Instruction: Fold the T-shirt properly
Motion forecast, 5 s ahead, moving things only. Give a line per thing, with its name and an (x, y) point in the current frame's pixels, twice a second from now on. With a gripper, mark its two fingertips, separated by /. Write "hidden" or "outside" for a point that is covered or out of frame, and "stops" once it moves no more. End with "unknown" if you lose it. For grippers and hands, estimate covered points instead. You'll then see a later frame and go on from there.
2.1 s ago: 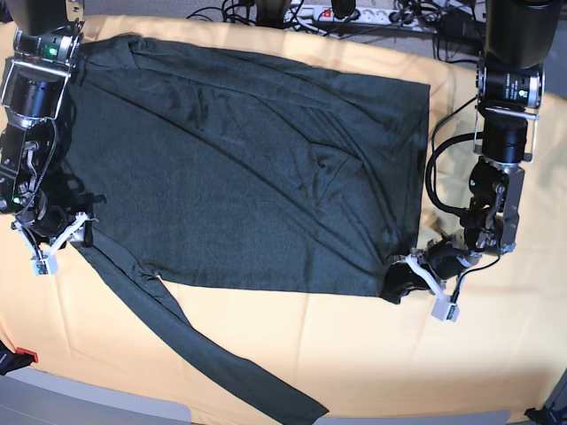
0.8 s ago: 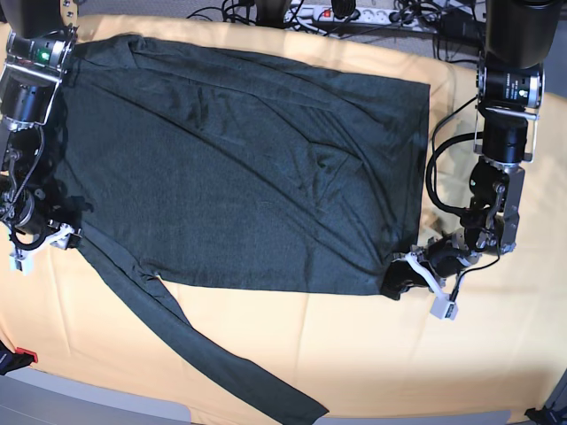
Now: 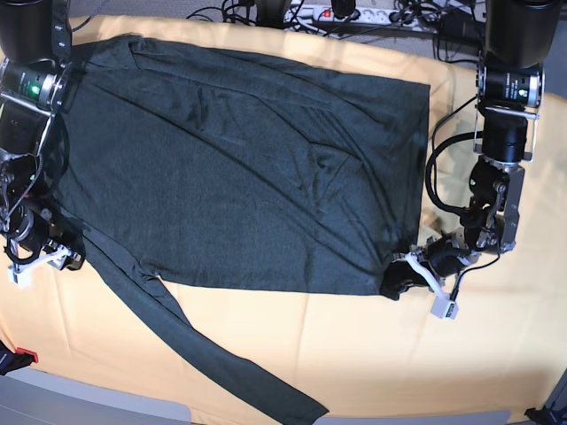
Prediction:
dark grey long-sleeved T-shirt: (235, 181) (235, 181) (235, 183) (224, 220) (219, 219) (214, 206) (209, 195) (206, 187) (203, 183) stops
robot's left gripper: (394, 288)/(393, 287) (394, 288)/(393, 287) (399, 303)/(398, 303) (412, 356)/(411, 356) (386, 311)/(385, 311) (401, 306)/(400, 306) (411, 289)/(411, 289) (412, 269)/(412, 269) (411, 258)/(410, 258) (417, 237)/(416, 237) (427, 257)/(415, 254)
robot's right gripper: (92, 258)/(76, 250) (105, 255)/(95, 252) (87, 265)/(85, 264) (67, 308)/(65, 308) (81, 278)/(79, 278) (70, 255)/(68, 256) (66, 239)/(64, 239) (68, 238)/(66, 238) (67, 210)/(65, 211) (65, 210)/(63, 211) (69, 239)/(46, 245)

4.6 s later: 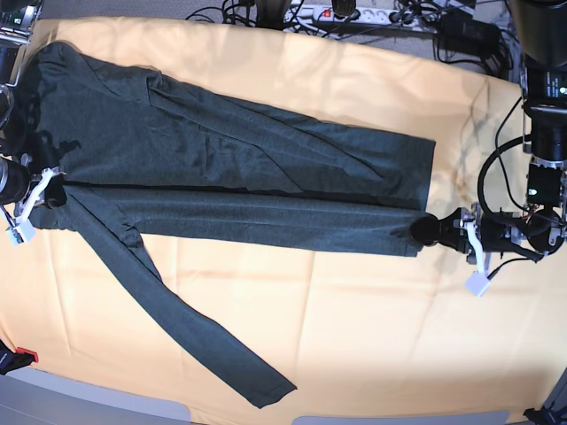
robot's left gripper: (417, 236)/(417, 236) (428, 258)/(415, 254) (426, 254)/(413, 250) stops
robot's right gripper: (65, 209)/(63, 210) (69, 251)/(46, 256) (90, 272)/(63, 268) (106, 272)/(83, 262) (128, 267)/(110, 263) (116, 273)/(115, 273) (119, 270)/(97, 260) (156, 268)/(147, 266) (124, 274)/(123, 273) (121, 268)/(119, 268) (130, 198)/(128, 200)

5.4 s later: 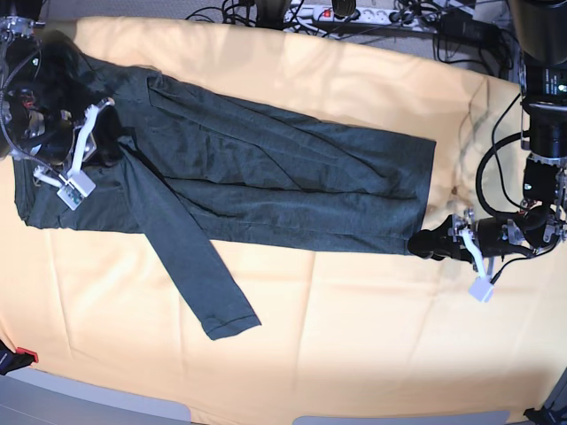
robot's right gripper: (124, 164)/(122, 166) (133, 142)/(110, 164) (136, 226)/(106, 249) (134, 275)/(110, 275) (187, 284)/(170, 274) (222, 268)/(220, 268) (218, 290)/(216, 291) (237, 232)/(236, 233) (296, 209)/(294, 211) (355, 201)/(353, 203) (354, 203)/(334, 235)

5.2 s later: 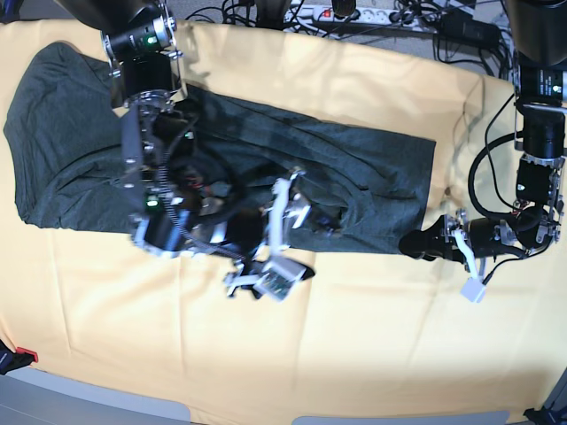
robot's left gripper: (418, 254)/(405, 250) (420, 251)/(406, 246) (419, 253)/(406, 249) (420, 257)/(407, 253) (420, 257)/(407, 253) (420, 258)/(407, 254) (420, 258)/(407, 254) (419, 257)/(407, 253) (414, 251)/(414, 251) (412, 203)/(412, 203) (412, 205)/(412, 205)
robot's right gripper: (344, 233)/(319, 272) (193, 238)/(165, 266) (99, 171)/(72, 190) (44, 135)/(15, 141) (35, 107)/(11, 99) (36, 106)/(17, 96) (26, 108)/(24, 108) (15, 121)/(14, 121) (16, 120)/(15, 120) (15, 122)/(13, 121) (27, 120)/(25, 120)

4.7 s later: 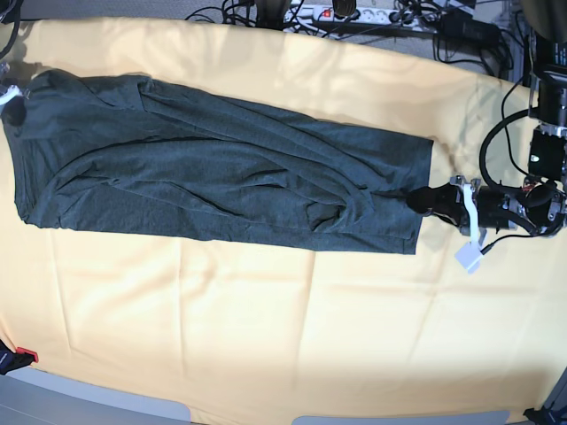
robot's right gripper: (18, 131)/(16, 131) (27, 120)/(26, 120) (48, 120)/(25, 122) (60, 103)/(40, 109) (106, 80)/(84, 90) (82, 84)/(81, 84) (85, 105)/(84, 106) (68, 146)/(67, 147) (61, 176)/(60, 177) (52, 175)/(51, 176) (55, 199)/(54, 200)

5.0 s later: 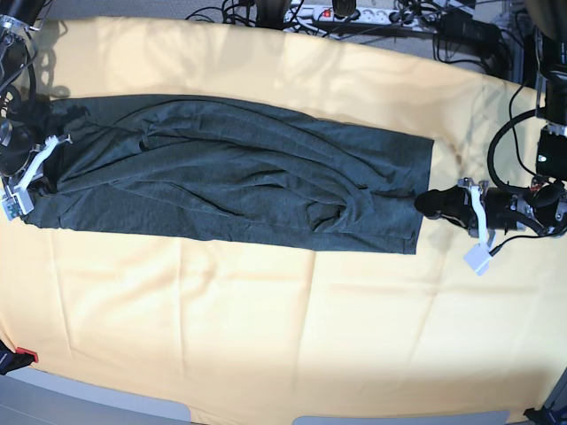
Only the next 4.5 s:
robot's left gripper: (420, 208)/(420, 208) (421, 208)/(420, 208) (420, 211)/(420, 211) (463, 265)/(463, 265) (470, 261)/(470, 260) stops
robot's right gripper: (55, 199)/(54, 200) (40, 197)/(38, 198) (54, 198)/(25, 201) (31, 204)/(1, 198) (52, 136)/(24, 140) (31, 139)/(23, 140) (42, 139)/(24, 141) (41, 130)/(39, 130) (37, 138)/(30, 138) (34, 138)/(33, 138)

